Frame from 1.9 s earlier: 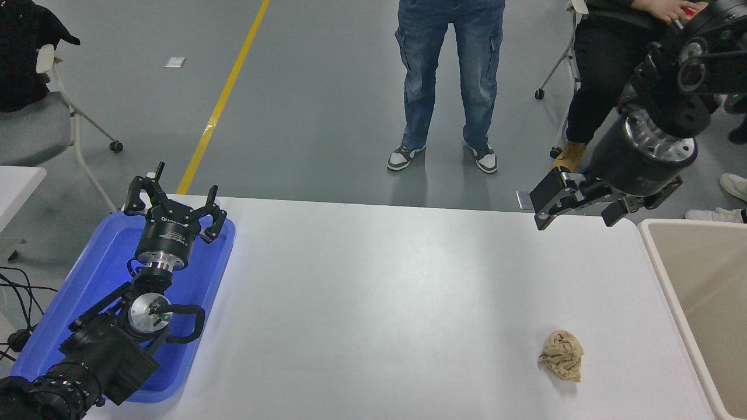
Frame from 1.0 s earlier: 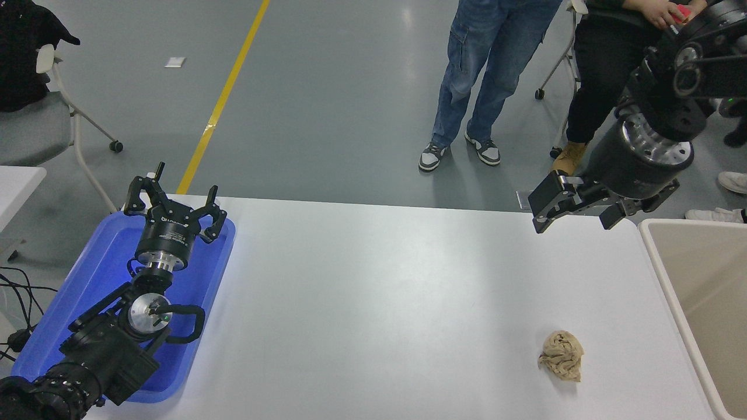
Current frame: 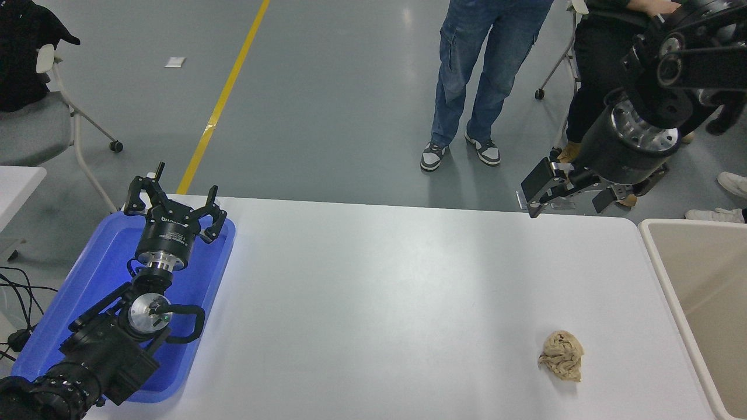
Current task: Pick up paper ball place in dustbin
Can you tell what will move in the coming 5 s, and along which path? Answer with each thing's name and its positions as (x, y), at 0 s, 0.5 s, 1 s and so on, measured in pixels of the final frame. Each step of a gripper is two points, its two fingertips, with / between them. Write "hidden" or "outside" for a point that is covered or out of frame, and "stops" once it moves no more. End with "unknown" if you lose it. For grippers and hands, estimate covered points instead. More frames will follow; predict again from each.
crumpled brown paper ball: (561, 356) (561, 356) (561, 356) (561, 356) (561, 356) (561, 356) (562, 356) (562, 357) (566, 351) (583, 322) (623, 261)
robot's right gripper: (535, 210)/(596, 206) (549, 214)/(611, 210) (552, 250)/(612, 249) (542, 282)/(595, 280) (542, 308)/(592, 303) (545, 330)/(593, 327) (541, 343)/(589, 342) (548, 348)/(589, 348) (563, 352)/(563, 352) (579, 321)/(579, 321) (623, 250)/(623, 250)

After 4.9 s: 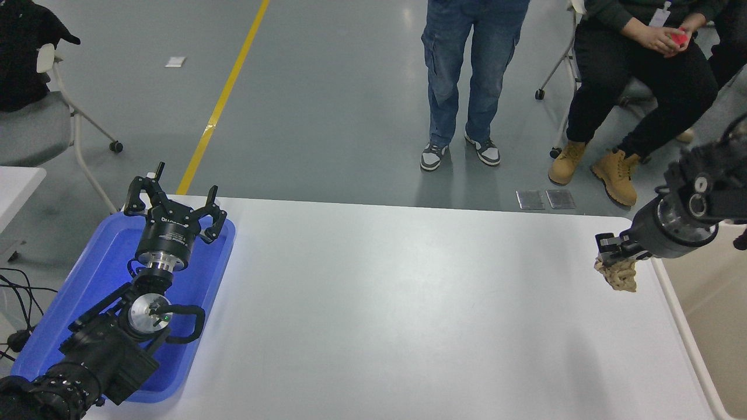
crumpled brown paper ball: (617, 270) (654, 215) (672, 187) (675, 181) (719, 180) hidden hidden hidden (745, 309) hidden hidden
robot's right gripper: (615, 261)/(615, 261) (653, 208)/(653, 208) (671, 174)/(671, 174) (676, 165)/(676, 165) (727, 173)/(727, 173) outside outside outside outside outside (740, 207)/(736, 253)

